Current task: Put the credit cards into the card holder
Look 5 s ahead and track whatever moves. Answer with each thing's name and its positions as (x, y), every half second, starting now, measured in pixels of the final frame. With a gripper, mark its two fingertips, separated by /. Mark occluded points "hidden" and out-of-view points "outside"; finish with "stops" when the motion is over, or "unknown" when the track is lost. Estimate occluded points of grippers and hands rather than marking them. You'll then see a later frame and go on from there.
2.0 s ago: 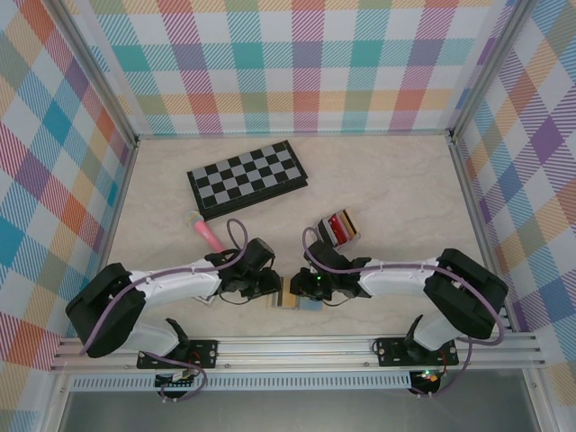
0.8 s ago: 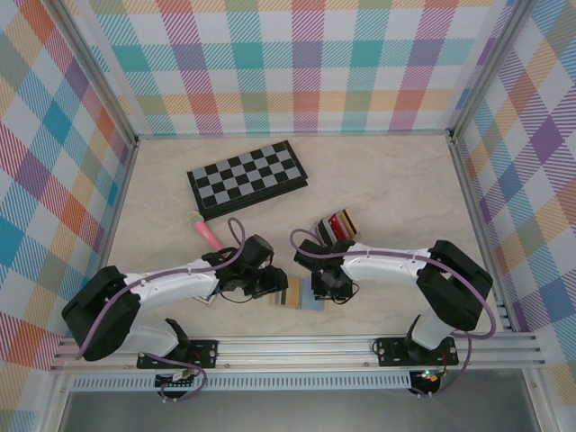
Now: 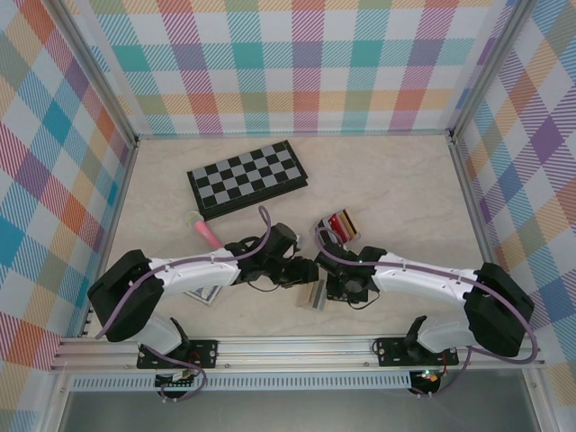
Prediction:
robot's left gripper: (307, 281)/(318, 279) (306, 282)/(316, 281) (306, 282)/(315, 280) (307, 282)/(316, 281) (312, 288)/(325, 285) (292, 285)/(305, 285) (293, 296)/(306, 296) stops
robot's right gripper: (334, 294)/(343, 296) (340, 294)/(343, 295) (338, 294)/(343, 295) (339, 294)/(339, 294) (341, 292)/(342, 292) (341, 291)/(342, 292) (338, 290)/(339, 290) (325, 287)/(325, 287) (320, 289)/(320, 289) stops

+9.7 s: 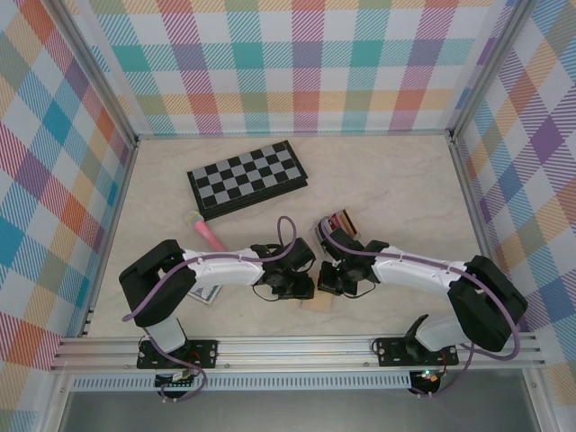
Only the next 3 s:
robot's left gripper: (298, 296)/(309, 296) (298, 296)/(309, 296) (250, 243)/(277, 242) (159, 240)/(191, 229) (177, 218)/(209, 214) stops
robot's right gripper: (322, 290)/(322, 290) (321, 290)/(323, 290) (365, 232)/(398, 239) (391, 233)/(424, 235) (378, 210)/(409, 208) (382, 210)/(413, 211) (384, 209)/(414, 211)

